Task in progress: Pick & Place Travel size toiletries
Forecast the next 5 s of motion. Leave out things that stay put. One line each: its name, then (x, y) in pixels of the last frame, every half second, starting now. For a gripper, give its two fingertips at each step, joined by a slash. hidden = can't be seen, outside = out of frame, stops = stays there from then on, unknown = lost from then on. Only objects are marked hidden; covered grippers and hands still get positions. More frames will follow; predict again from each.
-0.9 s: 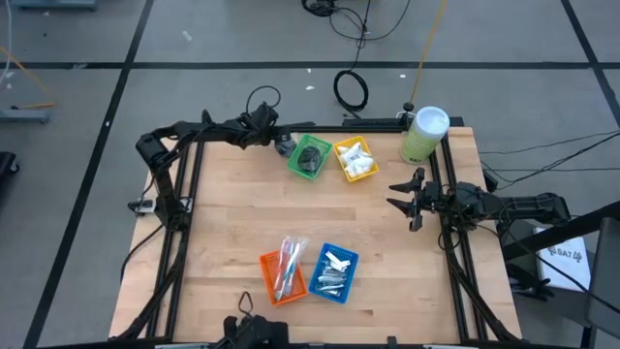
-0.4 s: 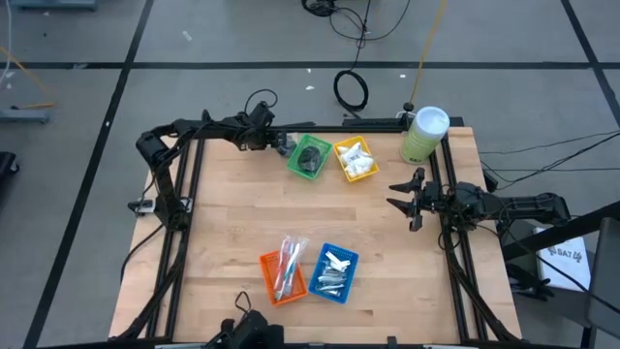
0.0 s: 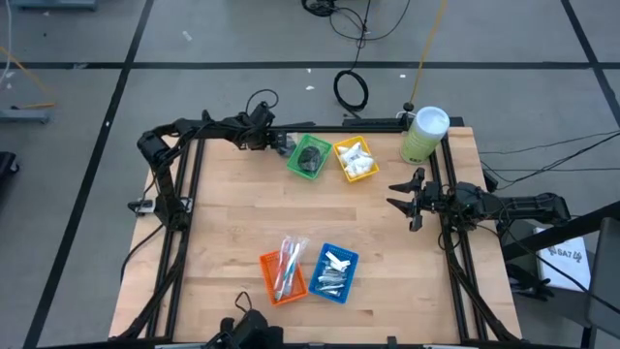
dark item in plastic wrap: (286, 145) (268, 153) (264, 158) (285, 145) (306, 147) (309, 155) stops
robot's left gripper: (267, 146)/(276, 145) (253, 163)/(254, 163) (254, 152)/(254, 152) (275, 139)/(275, 139) (304, 138)/(304, 138) (312, 147)/(312, 147) (308, 142)/(308, 142) (263, 169)/(263, 169) (249, 206)/(248, 207) (239, 217)/(239, 217) (228, 205)/(228, 205)

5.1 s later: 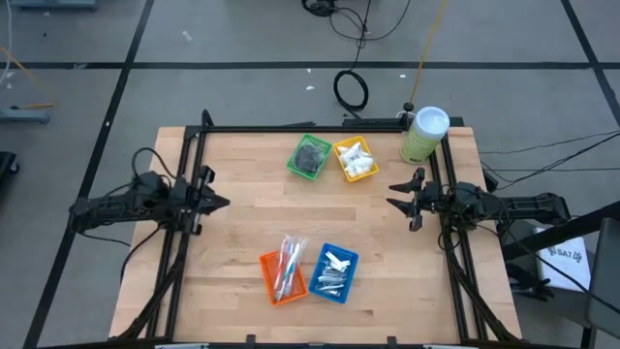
robot's left gripper: (231, 203)/(231, 203) (226, 204)/(226, 204) (237, 207)/(237, 207) (242, 210)/(242, 210) stops

